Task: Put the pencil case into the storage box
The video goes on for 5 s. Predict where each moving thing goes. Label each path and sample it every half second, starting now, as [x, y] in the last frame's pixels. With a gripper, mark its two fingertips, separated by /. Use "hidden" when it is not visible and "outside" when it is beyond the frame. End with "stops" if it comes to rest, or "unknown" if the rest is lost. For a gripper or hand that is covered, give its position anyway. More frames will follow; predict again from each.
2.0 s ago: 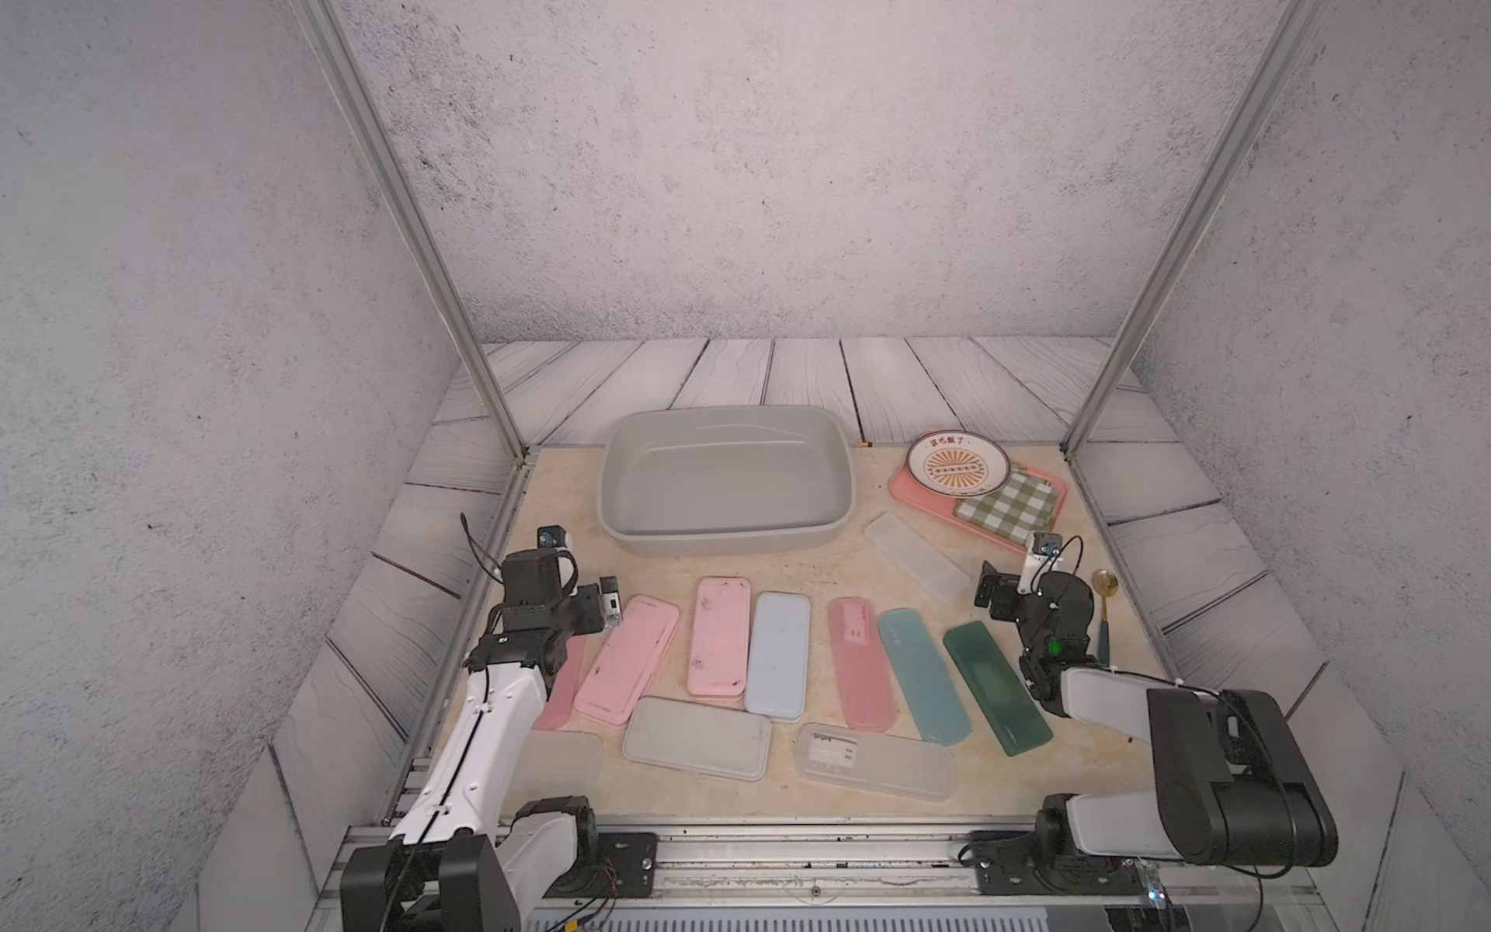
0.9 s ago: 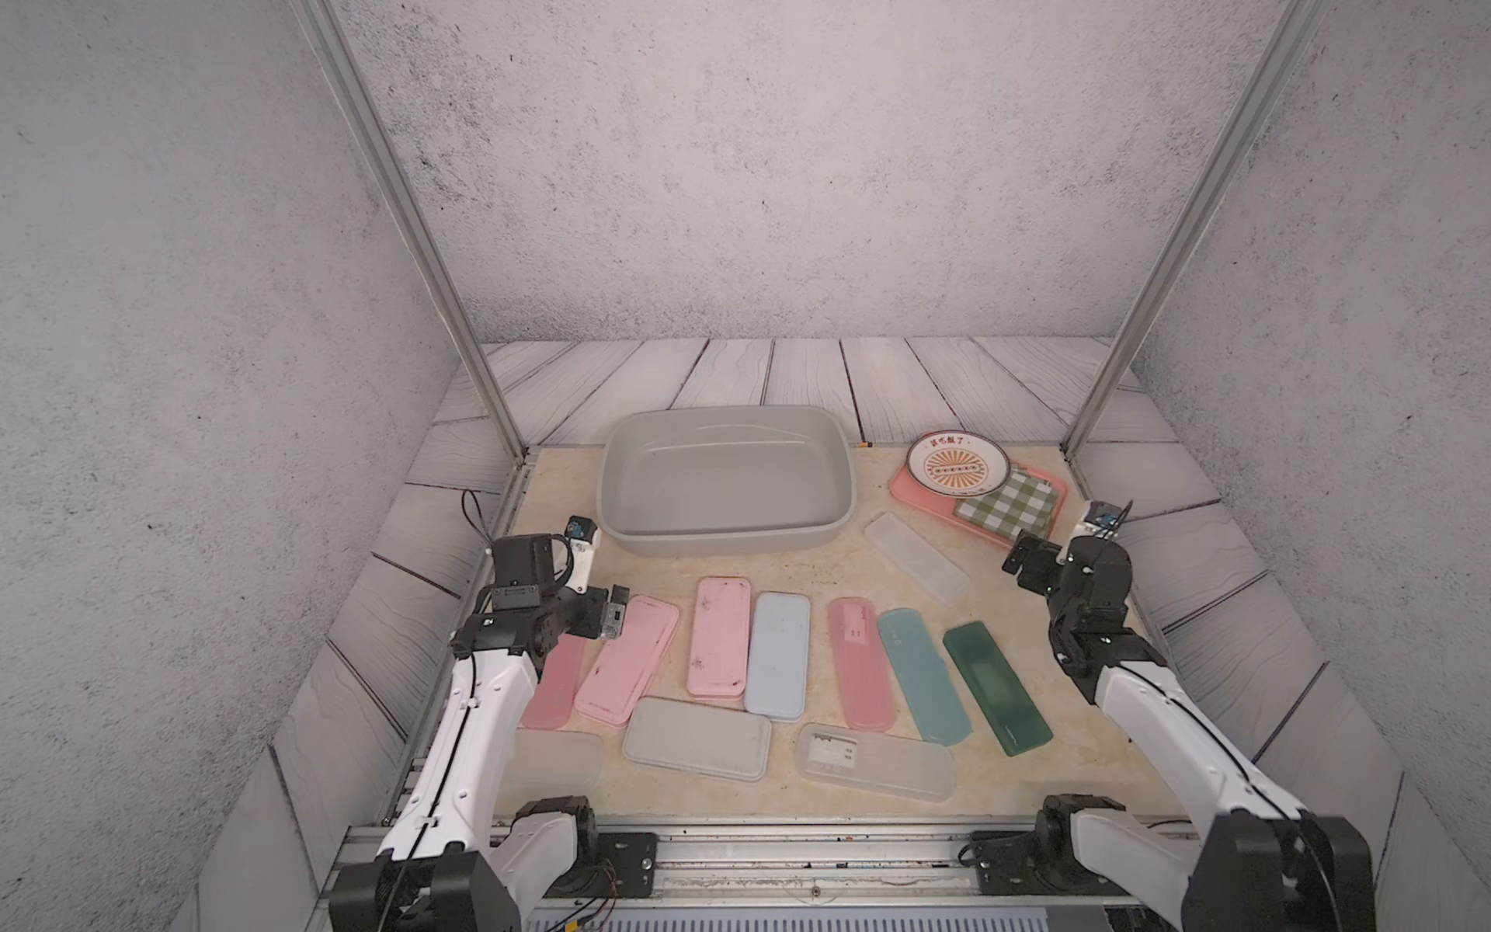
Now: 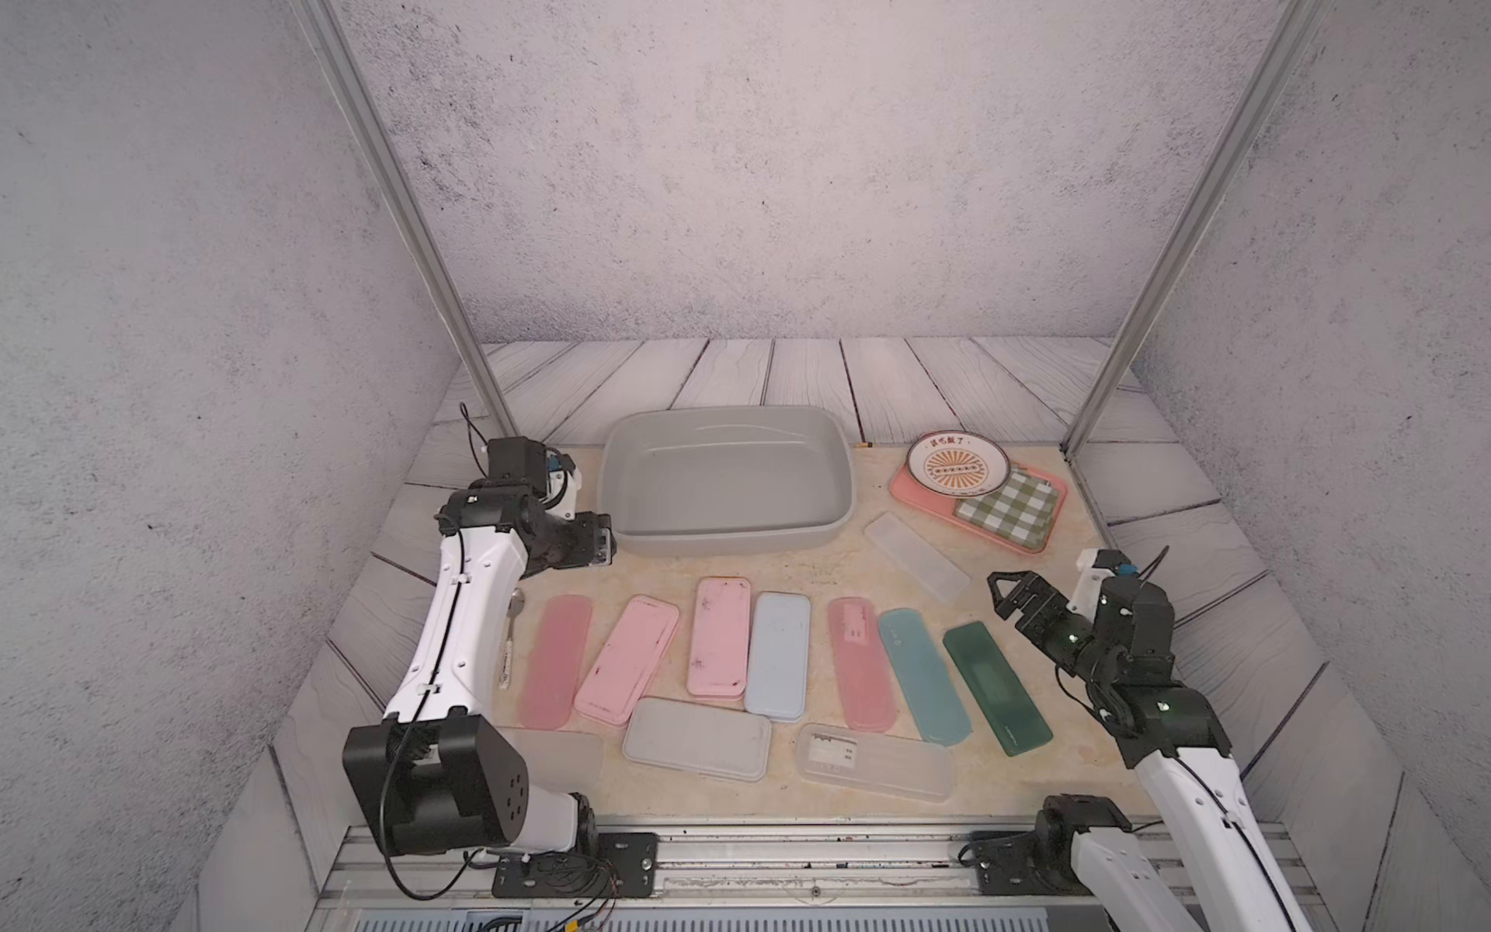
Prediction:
opaque pink pencil case: [627, 659] [627, 659] [627, 659] [626, 659] [625, 658] [627, 637] [637, 537] [647, 480] [651, 483] stops
robot's left gripper: [565, 555]/[613, 549] [578, 643]/[635, 663] [591, 648]/[644, 670] [594, 658]/[645, 681] [597, 659]/[646, 683] [594, 645]/[644, 668] [597, 528]/[653, 536] [621, 475]/[669, 477] [628, 500]/[675, 501] [645, 500]/[691, 506] [635, 493]/[682, 489]
robot's right gripper: [990, 577]/[1031, 613] [940, 587]/[970, 615] [938, 581]/[963, 608] [931, 584]/[955, 610] [928, 583]/[952, 608] [927, 585]/[952, 611] [928, 581]/[950, 609] [924, 579]/[944, 608] [912, 580]/[931, 608] [905, 573]/[926, 599] [738, 446]/[757, 456]

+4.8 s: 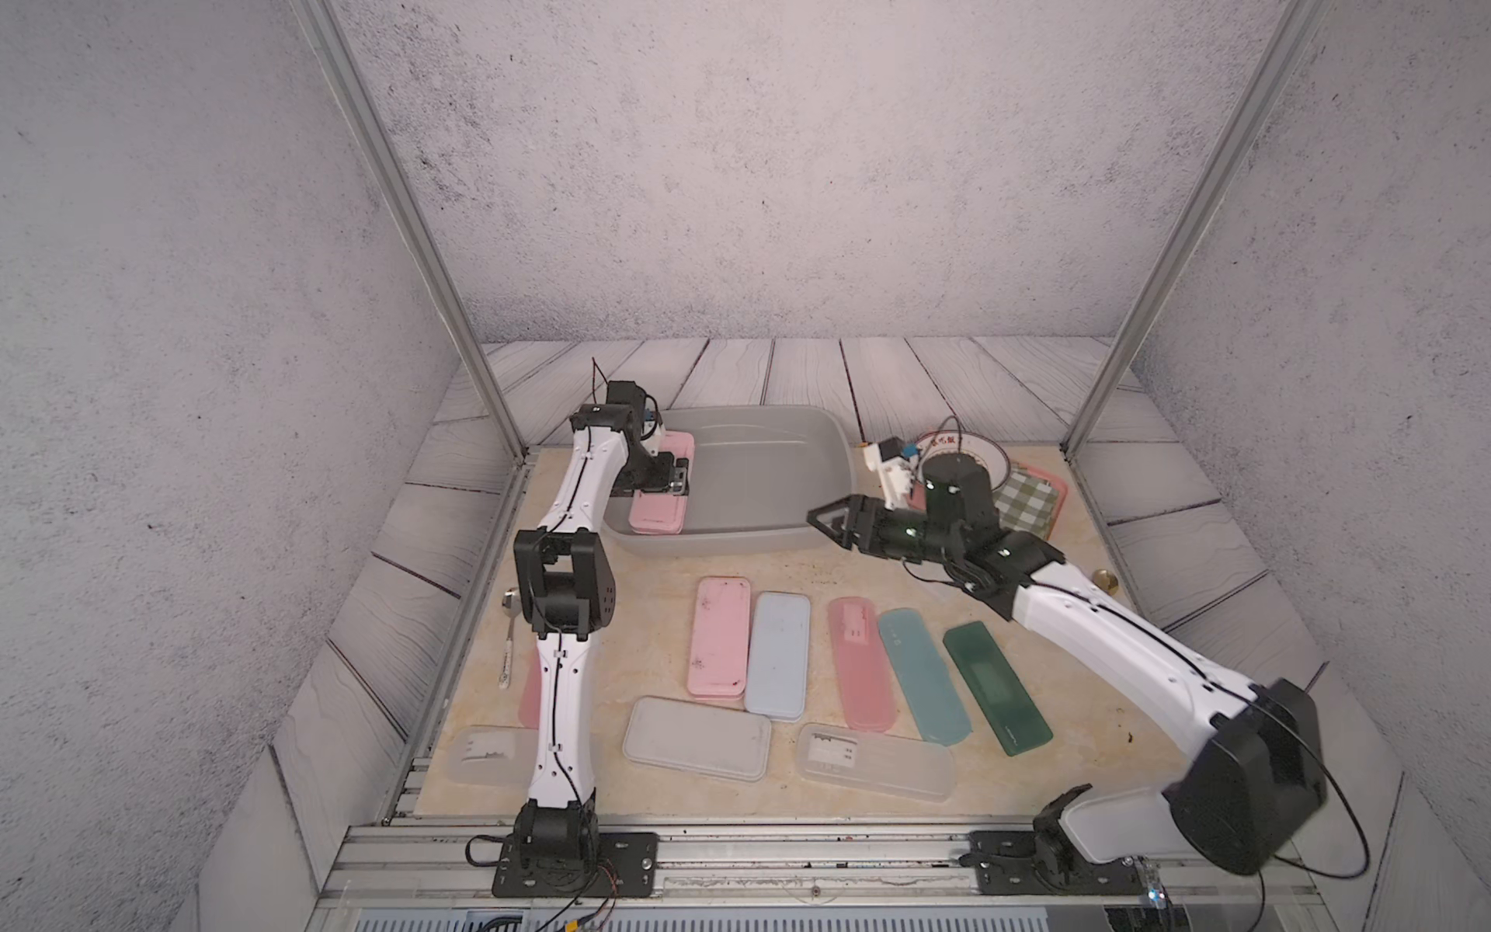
opaque pink pencil case: [662, 482] [659, 489] [656, 495] [657, 511] [664, 524] [673, 518] [677, 518] [682, 519] stops
robot's left gripper: [640, 493]/[687, 492] [636, 498]/[681, 492] [637, 500]/[682, 495] [634, 531]/[678, 525] [644, 538]/[687, 530] [660, 534]/[702, 528] [667, 536]/[708, 530] [668, 532]/[709, 526] [667, 532]/[708, 526] [670, 531]/[711, 525] [659, 527]/[704, 526]
robot's right gripper: [811, 515]/[834, 523] [704, 444]/[729, 460] [699, 455]/[720, 477] [712, 512]/[743, 528] [709, 511]/[736, 532] [697, 485]/[717, 503] [692, 467]/[715, 487] [692, 467]/[716, 488] [699, 493]/[727, 513] [699, 480]/[713, 493] [700, 483]/[708, 490]

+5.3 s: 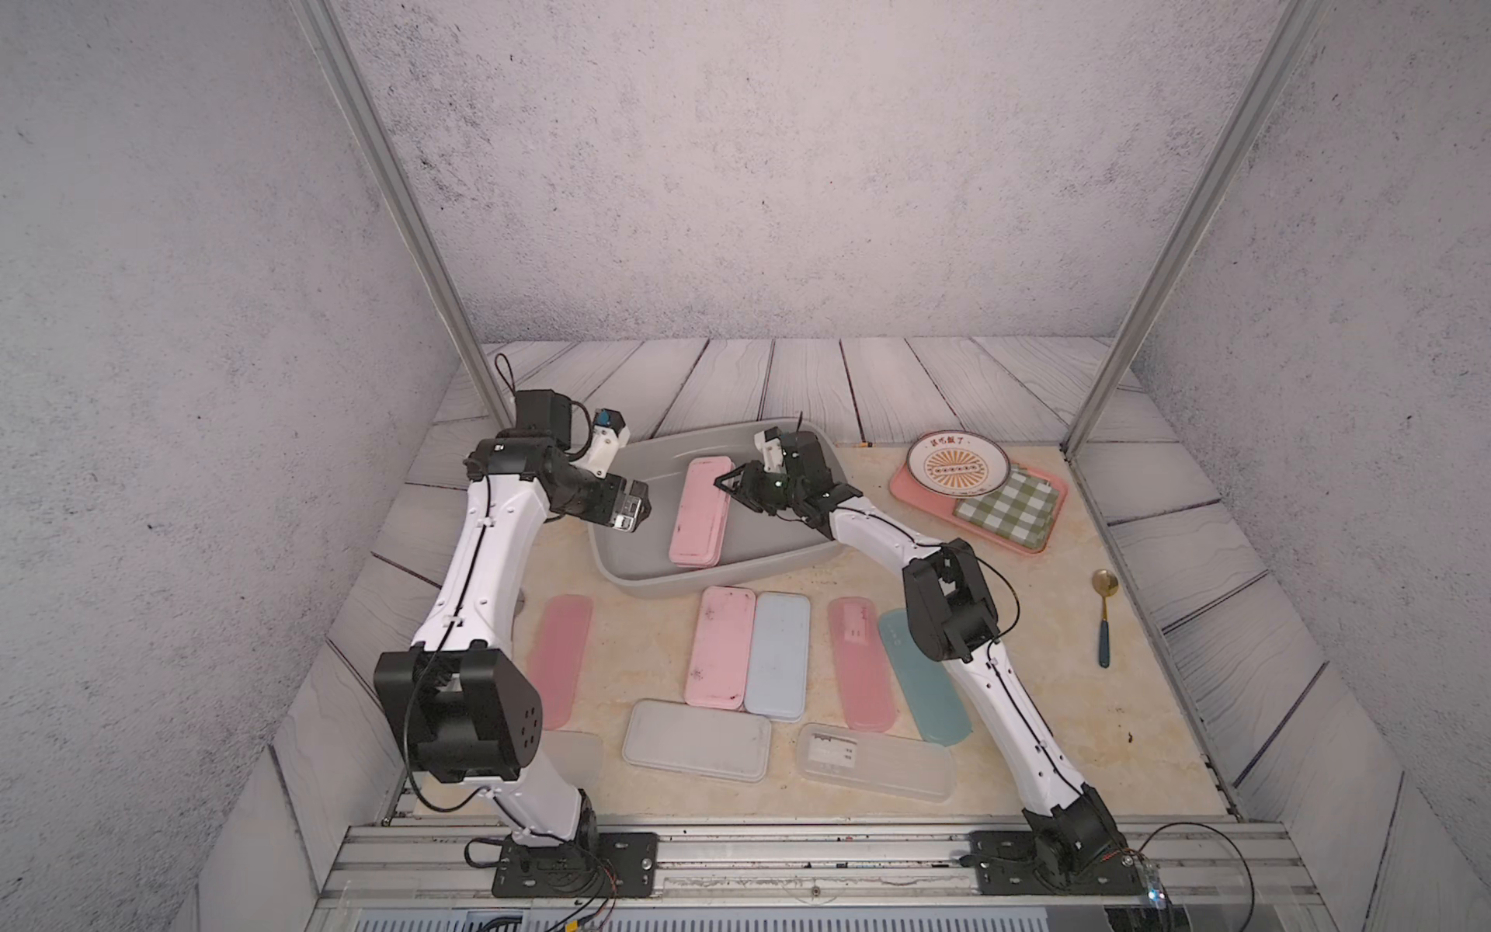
opaque pink pencil case: [701, 510] [699, 522] [699, 522] [695, 522] [682, 524] [669, 527] stops
clear frosted pencil case: [916, 555] [916, 555] [916, 555] [916, 555] [916, 555] [916, 555] [922, 558] [888, 516] [832, 465] [805, 476] [795, 488]
robot's left gripper: [594, 498]/[649, 513] [609, 519]/[661, 528] [687, 496]/[724, 502] [716, 508]/[748, 517] [673, 514]/[706, 520] [634, 523]/[667, 526] [656, 515]/[690, 518] [697, 503]/[727, 505] [699, 506]/[729, 506] [733, 506]/[762, 507] [699, 518]/[728, 517]
robot's right gripper: [712, 482]/[719, 489] [706, 485]/[738, 504] [801, 454]/[845, 464] [937, 549]/[991, 530] [918, 564]/[962, 541] [912, 576]/[950, 554] [911, 572]/[940, 555] [894, 538]/[931, 529] [798, 477]/[834, 472] [787, 494]/[821, 489] [782, 505]/[816, 499]

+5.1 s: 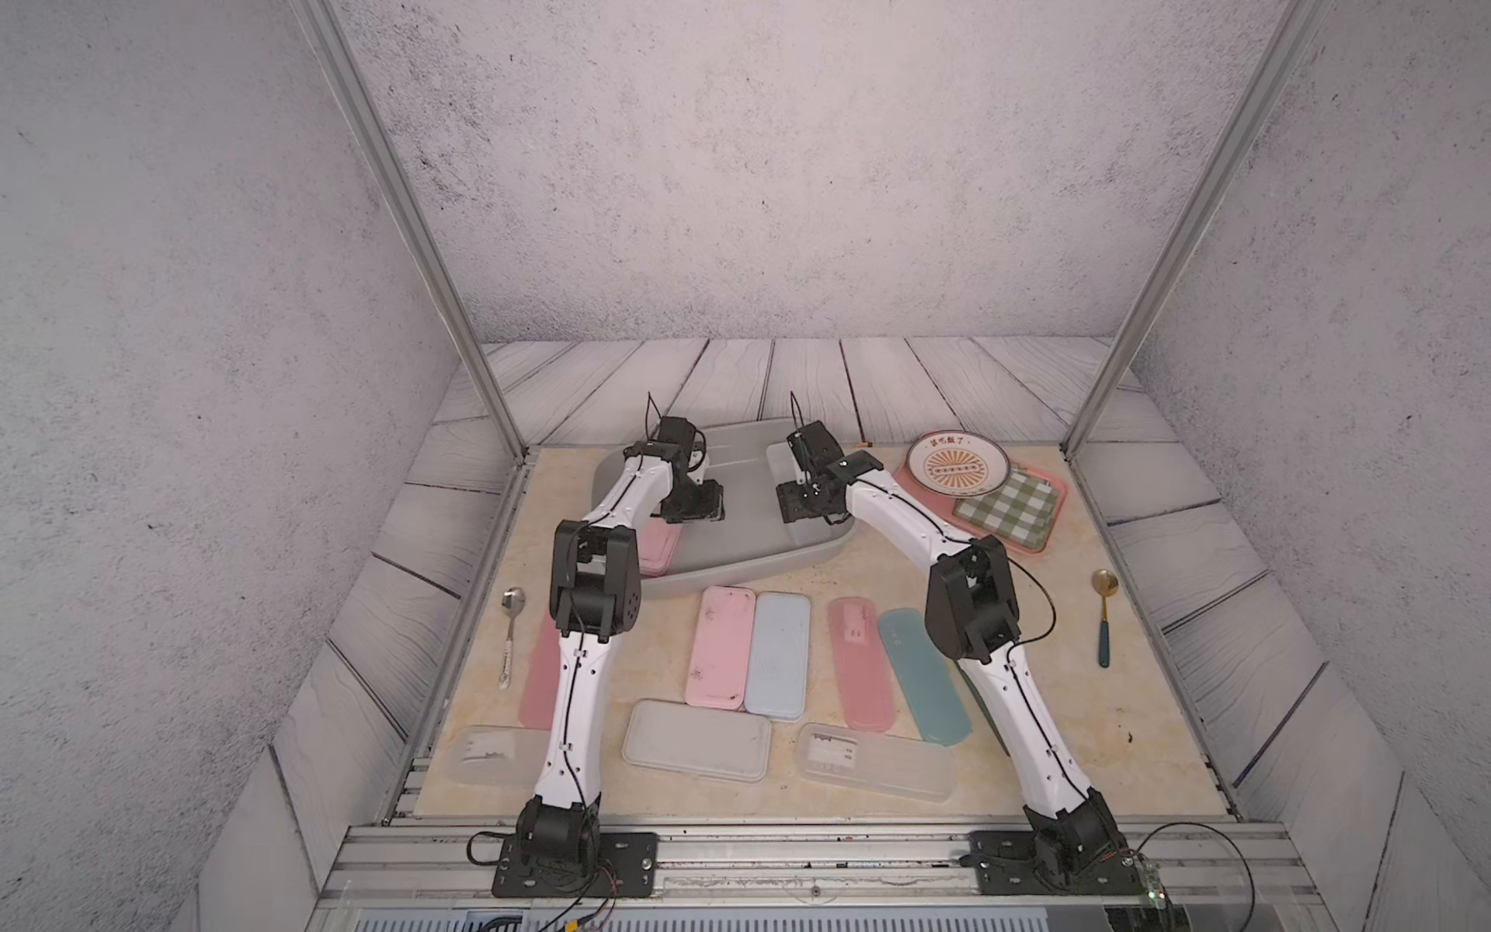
translucent pink pencil case: [862, 662] [862, 662] [862, 662] [862, 662] [862, 662] [862, 660] [864, 653] [807, 526] [754, 470] [751, 500] [748, 510]
robot's left gripper: [695, 518]/[723, 516] [681, 526]/[711, 524] [674, 518]/[707, 515] [610, 514]/[652, 520] [566, 578]/[615, 585] [561, 593]/[611, 600] [620, 609]/[670, 634] [619, 586]/[668, 618] [594, 576]/[648, 599] [590, 577]/[646, 600] [583, 588]/[642, 602]
robot's right gripper: [783, 507]/[817, 500] [790, 511]/[825, 499] [785, 516]/[831, 501] [893, 647]/[947, 650] [847, 681]/[903, 683] [836, 683]/[888, 681] [842, 677]/[887, 674] [775, 520]/[820, 512] [739, 495]/[778, 486] [732, 522]/[768, 513] [726, 523]/[772, 511]

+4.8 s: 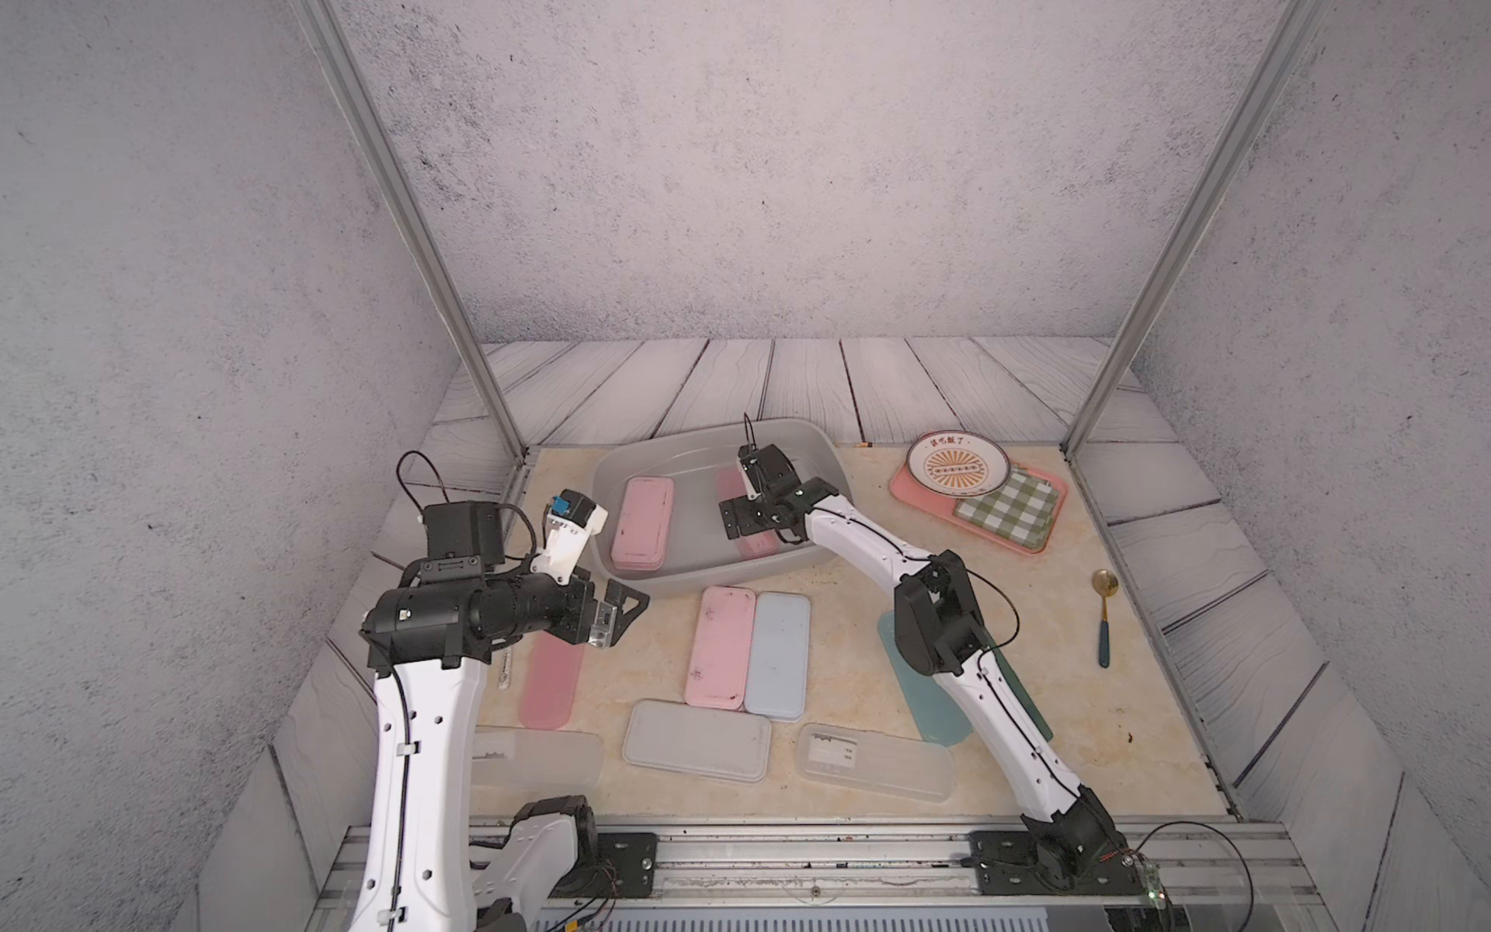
light blue pencil case: [778, 655] [778, 655] [778, 655] [778, 655] [791, 658] [796, 656] [794, 650] [792, 620] [768, 569] [730, 530] [706, 508]
robot's left gripper: [589, 579]/[645, 600] [587, 600]/[635, 595] [703, 675]/[728, 671] [748, 647]/[769, 645] [764, 659]/[788, 655] [775, 668]/[795, 661] [770, 666]/[789, 657] [766, 642]/[786, 632] [739, 582]/[758, 572] [704, 545]/[723, 534] [684, 521]/[701, 511]
robot's right gripper: [724, 518]/[769, 506] [755, 517]/[800, 508] [829, 657]/[862, 671] [815, 658]/[843, 672] [828, 671]/[850, 685] [815, 660]/[830, 673] [814, 644]/[823, 653] [812, 609]/[822, 618] [784, 555]/[794, 563] [742, 519]/[751, 527] [719, 497]/[728, 504]

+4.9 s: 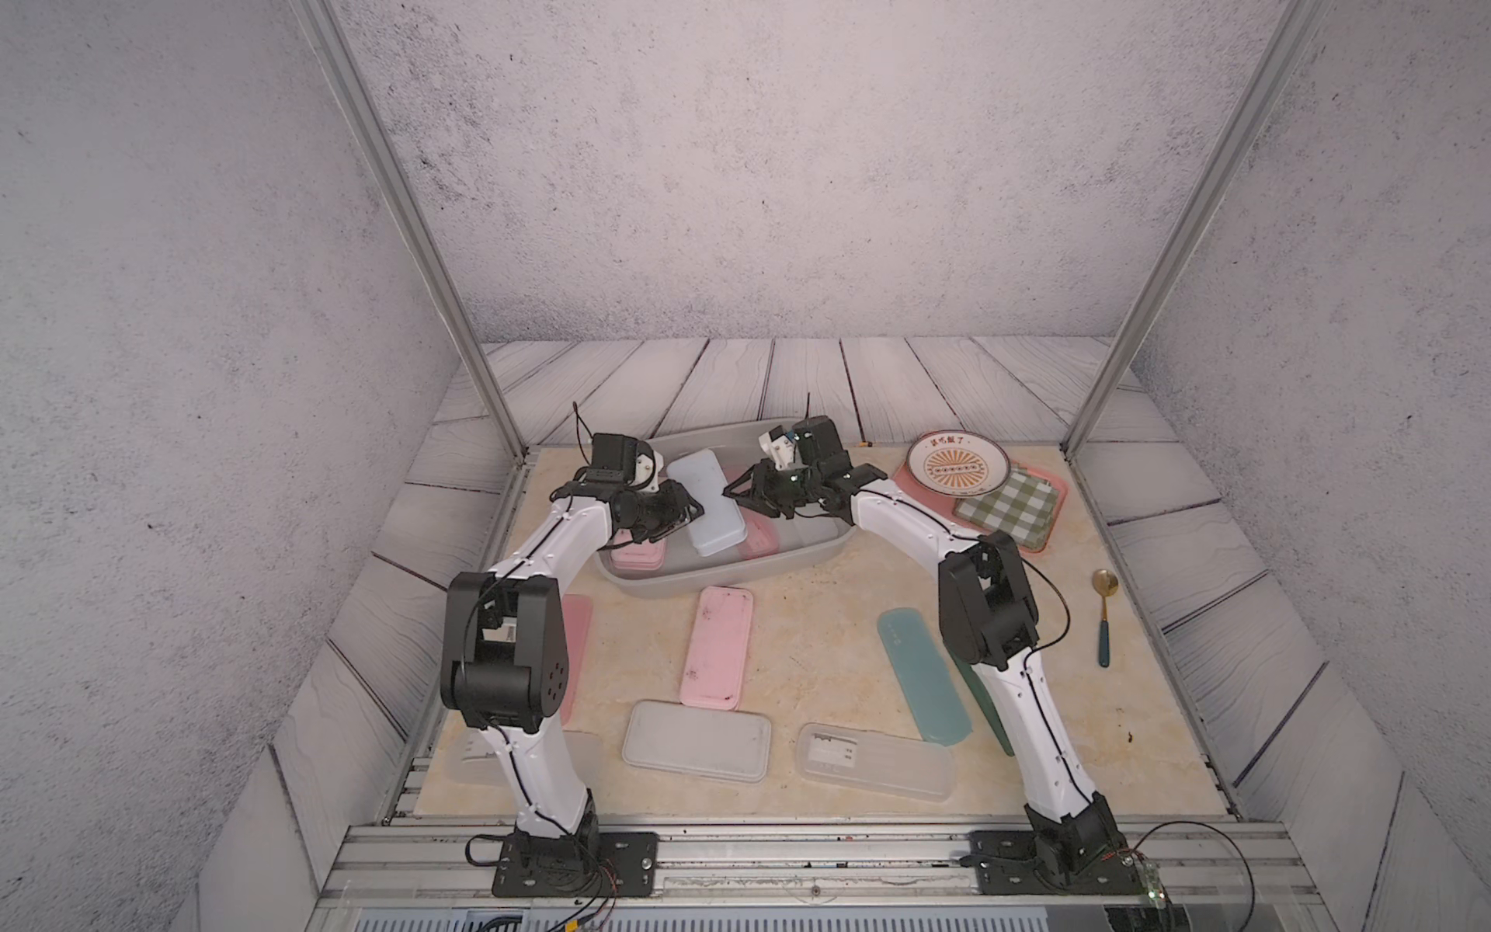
light blue pencil case: [706, 503] [706, 527] [706, 529] [706, 529] [706, 531] [706, 531] [706, 531] [706, 531] [706, 531] [684, 535] [676, 536]
robot's left gripper: [686, 520]/[703, 510] [682, 526]/[699, 516] [664, 502]/[688, 497] [739, 536]/[757, 547] [731, 544]/[754, 558] [659, 647]/[690, 640] [668, 541]/[697, 540] [754, 491]/[782, 487] [785, 500]/[803, 495] [752, 513]/[771, 509] [704, 466]/[730, 462]
robot's right gripper: [721, 494]/[730, 501] [711, 520]/[723, 529] [742, 529]/[765, 533] [827, 498]/[858, 481] [856, 604]/[885, 576] [789, 650]/[819, 662] [784, 564]/[819, 559] [823, 496]/[854, 494] [809, 517]/[839, 515] [819, 531]/[850, 529] [802, 497]/[832, 495]

